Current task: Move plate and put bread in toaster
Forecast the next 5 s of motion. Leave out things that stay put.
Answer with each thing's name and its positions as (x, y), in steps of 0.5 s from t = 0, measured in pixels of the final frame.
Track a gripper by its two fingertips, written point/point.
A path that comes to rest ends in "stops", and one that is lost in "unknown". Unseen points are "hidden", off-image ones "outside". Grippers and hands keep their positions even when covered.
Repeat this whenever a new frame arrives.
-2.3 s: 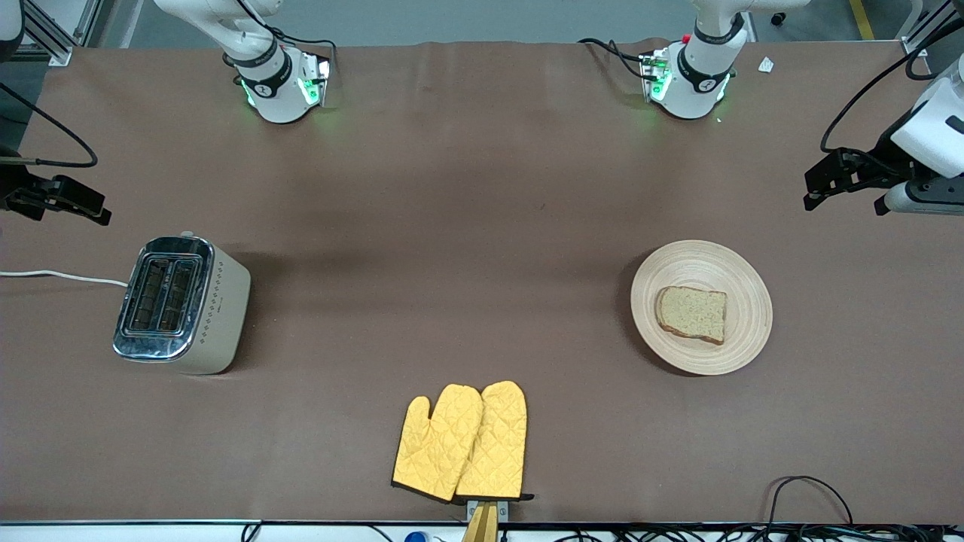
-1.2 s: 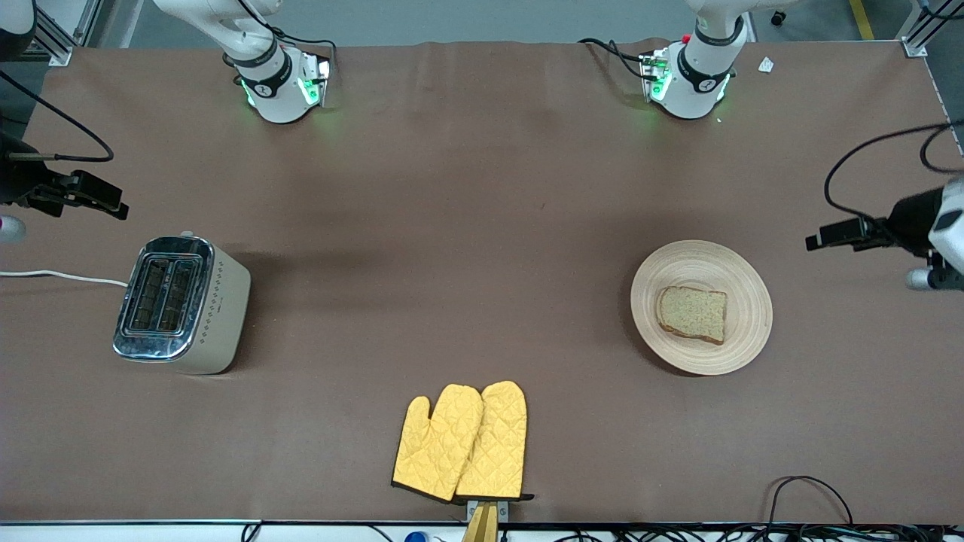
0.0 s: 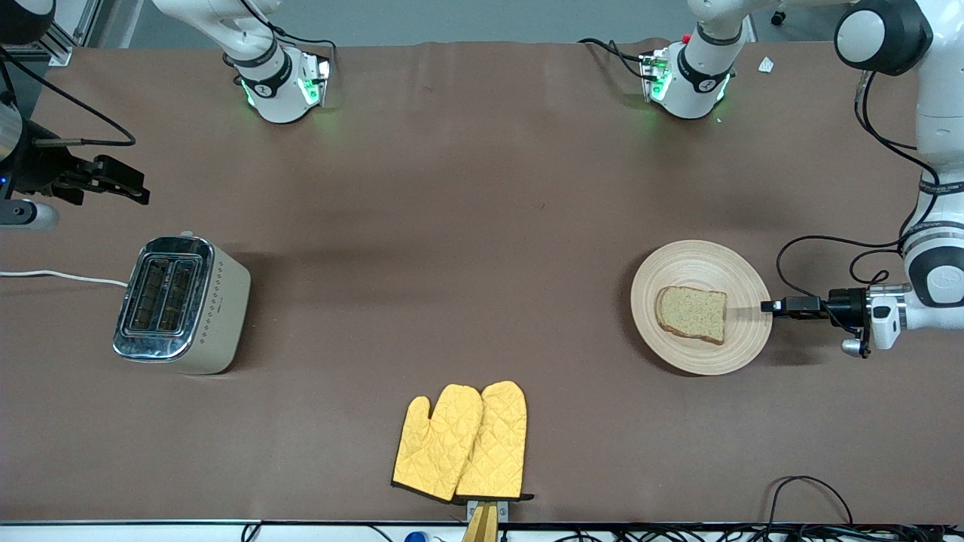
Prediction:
round wooden plate: (702, 307) (702, 307) (684, 309) (624, 325) (512, 335) (417, 318) (402, 314) stops
slice of bread: (691, 313) (691, 313) (675, 315) (616, 331) (505, 341) (411, 324) (396, 321) stops
robot's left gripper: (761, 307)/(770, 313) (745, 308)/(748, 313) (745, 312)/(746, 314) (683, 329)/(684, 330) (562, 342)/(563, 343) (466, 316)/(468, 316) (448, 311)/(451, 312) (461, 332)/(475, 332) (548, 347)/(572, 347) (663, 324)/(697, 334) (747, 270)/(801, 287)
robot's right gripper: (85, 199)/(146, 199) (81, 196)/(142, 195) (77, 195)/(138, 194) (76, 195)/(138, 194) (112, 231)/(169, 229) (171, 289)/(220, 291) (243, 325)/(289, 330) (303, 336)/(344, 343) (331, 328)/(370, 336) (338, 319)/(369, 326) (343, 314)/(371, 321)

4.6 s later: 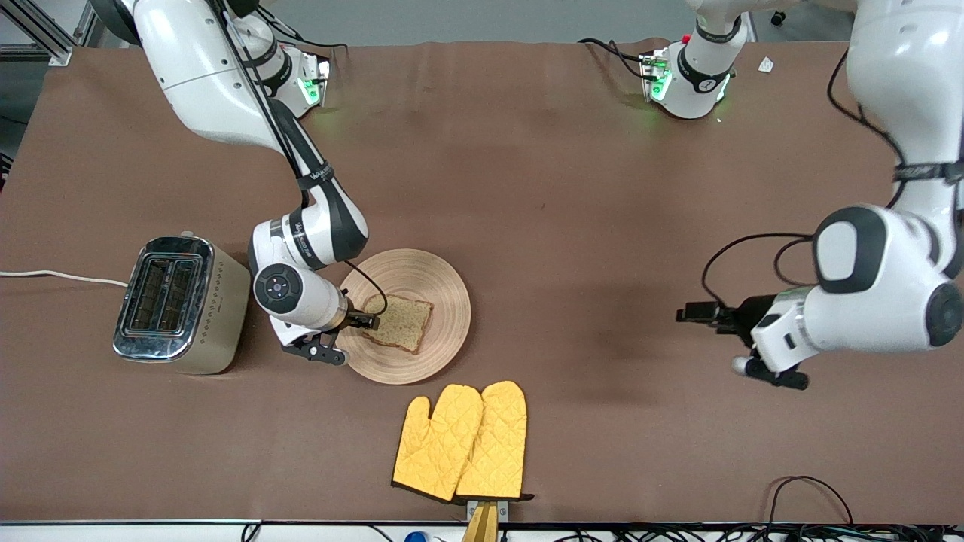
slice of bread: (395, 322) (395, 322) (395, 322) (395, 322) (395, 323) (387, 323) (323, 308) (230, 285) (153, 270) (142, 276) (144, 280)
robot's left gripper: (680, 316)/(717, 327) (766, 258)/(823, 274) (796, 219)/(858, 228) (785, 220)/(848, 231) (796, 219)/(862, 230) (809, 217)/(876, 225) (815, 217)/(882, 225) (809, 215)/(875, 221) stops
robot's right gripper: (340, 317)/(370, 324) (346, 313)/(374, 320) (353, 311)/(379, 318) (353, 314)/(378, 321) (366, 318)/(371, 319) (361, 315)/(364, 316) (312, 306)/(316, 307) (214, 293)/(218, 293) (128, 274)/(132, 275) stops

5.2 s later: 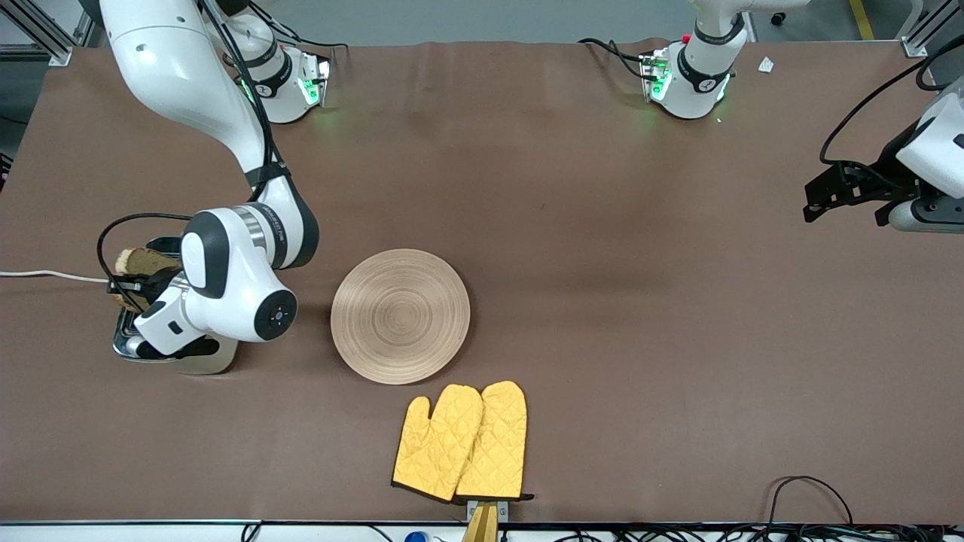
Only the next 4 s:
slice of bread: (143, 280) (137, 279) (148, 283) (159, 287) (175, 300) stops
robot's right gripper: (120, 279)/(124, 279) (115, 277)/(119, 277) (125, 281)/(128, 282) (136, 287)/(138, 287) (131, 289)/(162, 292) (156, 282)/(209, 289) (169, 256)/(229, 267) (117, 216)/(179, 235) (46, 201)/(107, 207)

